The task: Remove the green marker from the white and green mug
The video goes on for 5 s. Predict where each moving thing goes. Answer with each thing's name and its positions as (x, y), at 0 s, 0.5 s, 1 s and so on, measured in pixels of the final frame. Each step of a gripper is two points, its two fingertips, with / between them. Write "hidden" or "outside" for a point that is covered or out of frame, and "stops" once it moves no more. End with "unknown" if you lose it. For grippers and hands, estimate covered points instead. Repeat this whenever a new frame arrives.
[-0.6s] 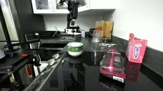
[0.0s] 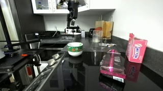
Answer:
green marker: (76, 49) (76, 49) (76, 49) (76, 49) (76, 49) (76, 49) (76, 48) (76, 47) (78, 42) (81, 39) (79, 51)
gripper: (73, 25)/(69, 26) (73, 26)/(69, 27) (78, 34)/(72, 33) (75, 42)/(72, 41) (76, 45)/(74, 44) (77, 47)/(75, 45) (78, 48)/(76, 47) (78, 48)/(77, 47) (80, 40)/(79, 40) (84, 36)/(83, 36) (81, 52)/(80, 51)

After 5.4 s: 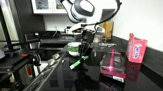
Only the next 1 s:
green marker: (79, 62) (81, 65) (80, 65)
gripper: (81, 62)/(80, 61) (86, 65)/(82, 62) (97, 48)/(88, 47)

